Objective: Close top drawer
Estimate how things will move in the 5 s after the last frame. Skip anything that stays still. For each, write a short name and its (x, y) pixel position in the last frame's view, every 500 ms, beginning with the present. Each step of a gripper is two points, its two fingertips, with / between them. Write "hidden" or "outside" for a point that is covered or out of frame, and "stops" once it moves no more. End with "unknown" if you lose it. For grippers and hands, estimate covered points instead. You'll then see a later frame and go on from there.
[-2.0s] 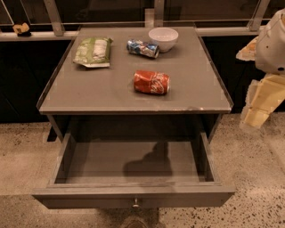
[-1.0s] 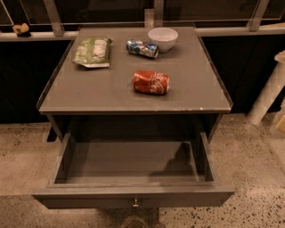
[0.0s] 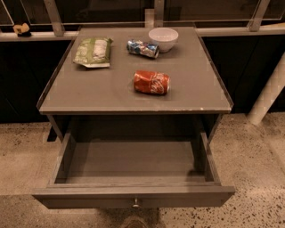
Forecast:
robot gripper: outside (274, 88)/(270, 170) (273, 87)/(269, 168) (271, 84)/(268, 164) (269, 80)/(267, 158) (271, 77)/(266, 157) (274, 75)/(268, 166) (279, 92)/(270, 205) (279, 93)/(269, 206) outside outside

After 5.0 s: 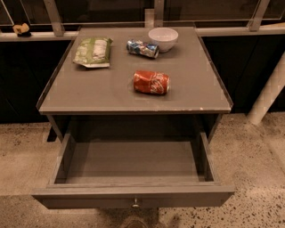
robot gripper: outside outside outside outside outside (276, 167)/(273, 226) (274, 171)/(275, 226) (260, 186)/(275, 226) (245, 199)/(270, 226) (232, 199)/(265, 226) (225, 197)/(263, 226)

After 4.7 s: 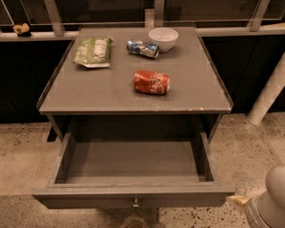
grey wooden top drawer: (134, 167) (134, 166) (134, 165) (134, 164) (134, 164) (134, 164) (134, 164) (134, 163) (134, 162) (135, 156) (135, 155)
robot gripper: (227, 198)/(265, 226) (224, 196)/(263, 226) (223, 195)/(261, 226) (223, 195)/(261, 226) (226, 187)/(264, 226) (229, 180)/(268, 226) (230, 187)/(269, 226) (223, 193)/(262, 226) (221, 195)/(258, 226) (222, 184)/(261, 226) (226, 168)/(262, 219)

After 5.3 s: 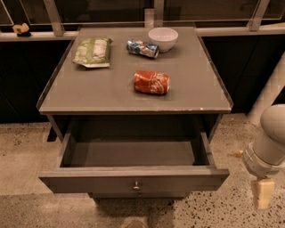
grey wooden top drawer: (135, 155) (135, 155) (135, 155) (135, 155) (135, 155) (135, 155) (135, 155) (135, 155) (135, 155) (136, 152) (135, 148)
robot gripper: (228, 154)/(261, 209) (230, 158)/(263, 214) (233, 169)/(268, 226) (228, 177)/(269, 226) (226, 178)/(271, 226) (225, 180)/(274, 226) (224, 189)/(277, 226) (220, 202)/(276, 226) (217, 199)/(276, 226) (217, 184)/(272, 226) (215, 175)/(263, 219)

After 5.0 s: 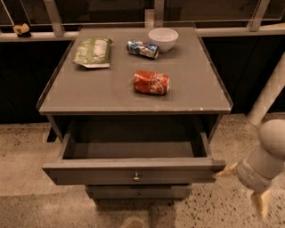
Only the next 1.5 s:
grey wooden top drawer: (135, 148) (135, 136) (135, 136) (136, 131)
robot gripper: (215, 175)/(263, 219) (208, 160)/(253, 203) (209, 159)/(252, 199) (213, 149)/(250, 187)

